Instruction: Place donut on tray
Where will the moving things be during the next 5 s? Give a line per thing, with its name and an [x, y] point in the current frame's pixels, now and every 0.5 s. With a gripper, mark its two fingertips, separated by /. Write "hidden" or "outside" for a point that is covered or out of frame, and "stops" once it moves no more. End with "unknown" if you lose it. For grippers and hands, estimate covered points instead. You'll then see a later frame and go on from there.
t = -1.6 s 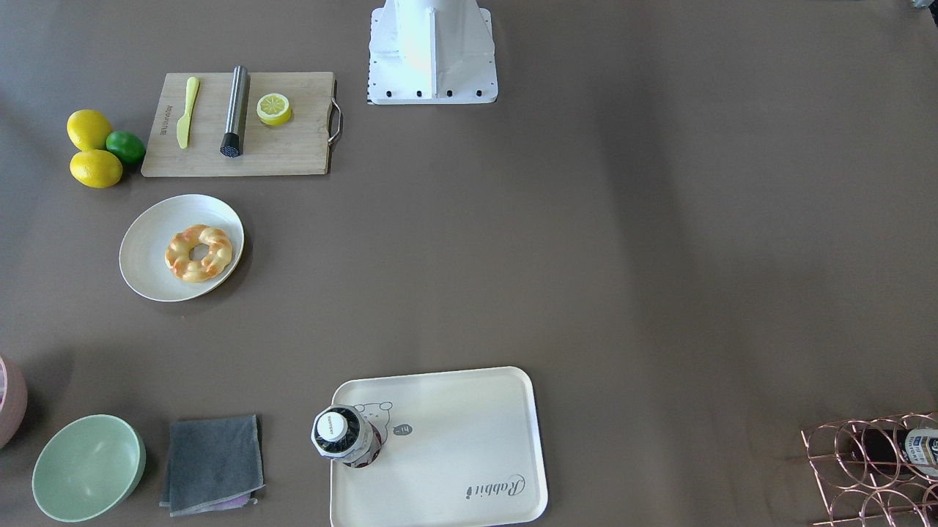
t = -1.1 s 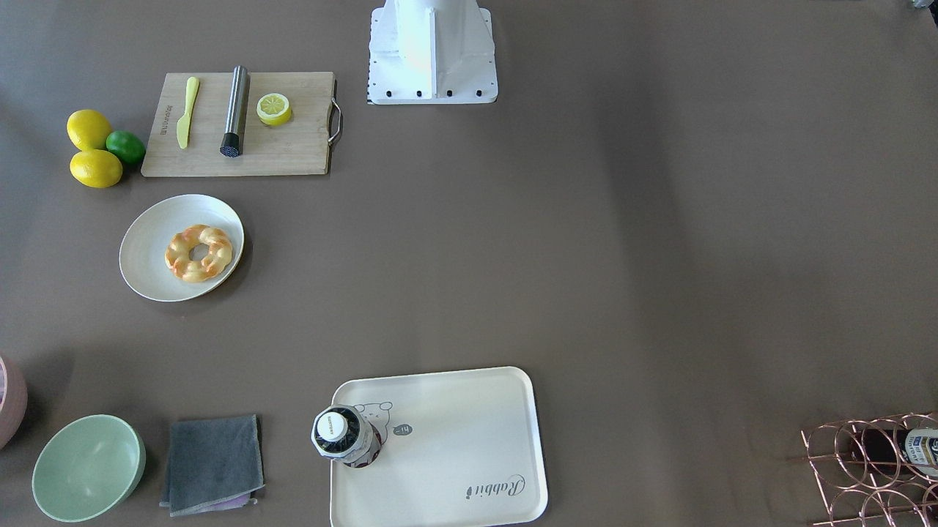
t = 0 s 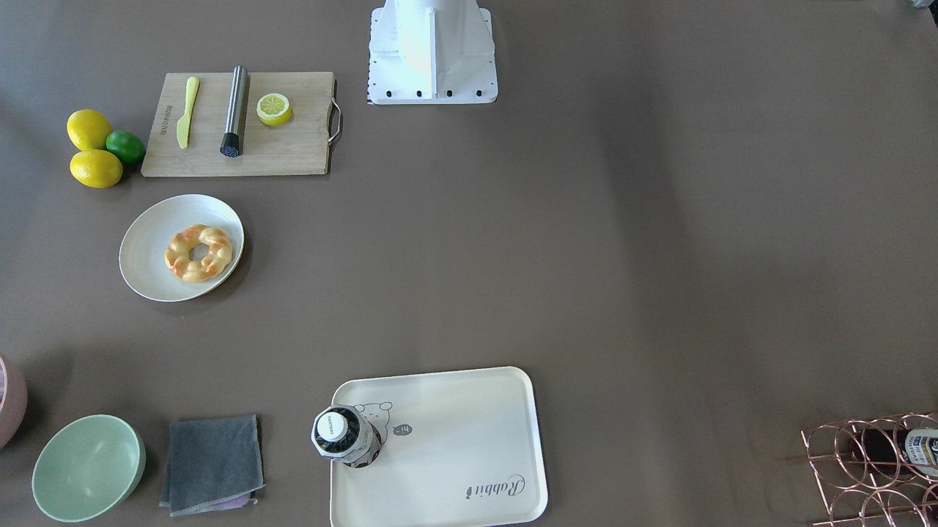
white plate: [182, 247] [182, 247] [182, 247] [182, 247] [182, 247] [182, 247] [182, 247] [182, 247] [195, 249] [214, 251] [232, 253]
golden twisted donut: [199, 253] [199, 253] [199, 253] [199, 253] [199, 253] [199, 253] [199, 253] [199, 253] [213, 256] [231, 259] [250, 263]
left gripper: outside outside outside outside outside [29, 251]/[16, 259] [79, 256]/[53, 263] [129, 261]/[90, 267] [151, 262]/[118, 266] [163, 261]/[143, 264] [175, 261]/[168, 262]

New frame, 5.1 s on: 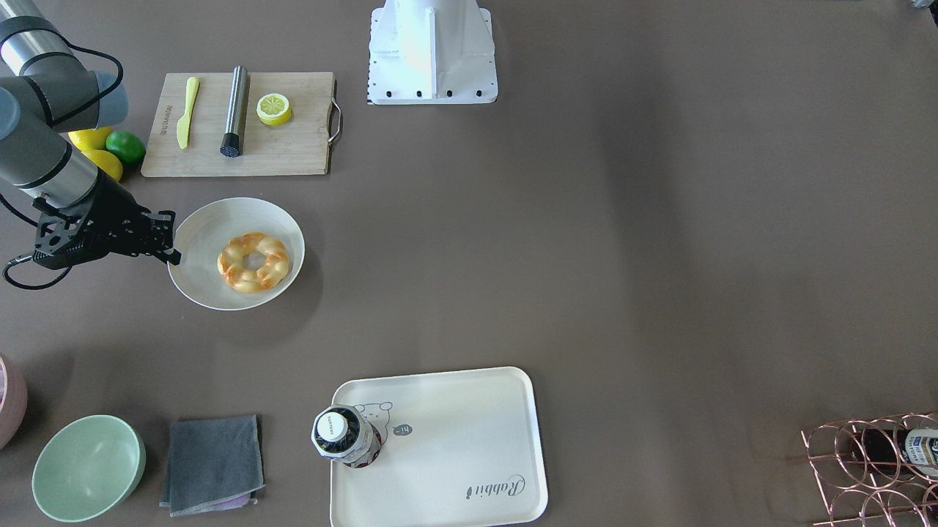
white plate: [236, 253] [309, 231] [371, 216] [400, 205] [409, 189] [419, 165] [424, 155] stops
golden twisted donut: [254, 263] [325, 243] [386, 228] [414, 217] [424, 200] [433, 177] [439, 167] stops
left gripper: [177, 261]/[173, 262] [247, 238]/[243, 239] [308, 220]/[303, 221] [337, 208]/[332, 210] [346, 192]/[342, 194] [356, 169]/[351, 171] [361, 160]/[357, 161] [364, 157]/[360, 159] [364, 158]/[360, 159] [364, 159]/[359, 160] [365, 160]/[352, 163]
right gripper: outside [737, 143]/[791, 160] [625, 143]/[680, 156] [525, 143]/[583, 153] [493, 145]/[551, 153] [480, 149]/[533, 156] [475, 151]/[520, 156] [476, 151]/[510, 154] [481, 151]/[503, 153] [487, 151]/[498, 151] [490, 152]/[496, 152]

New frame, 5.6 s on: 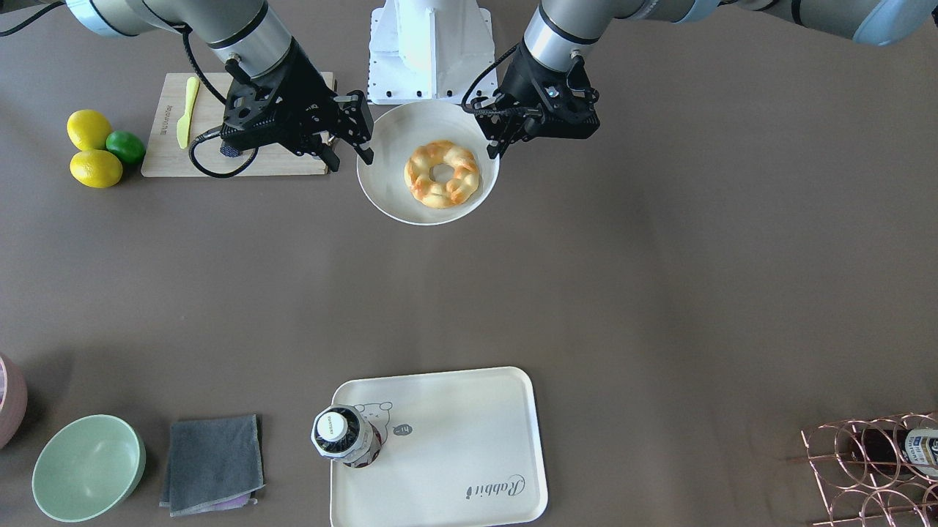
white plate: [428, 162] [452, 283] [476, 403] [478, 454] [462, 455] stops
golden twisted donut: [443, 174] [466, 290] [490, 405] [491, 453] [475, 452] stops
left gripper: [369, 161]/[336, 168] [333, 174]/[290, 181] [297, 188]/[244, 194] [277, 196]/[220, 202] [270, 202]/[211, 206] [219, 224]/[156, 232] [167, 247]/[100, 258] outside outside outside outside
right gripper: [491, 155]/[497, 155] [508, 260]/[514, 262] [525, 365]/[531, 368] [522, 409]/[529, 411] [505, 410]/[513, 407] [579, 355]/[589, 349] [657, 298]/[667, 289] outside outside outside outside

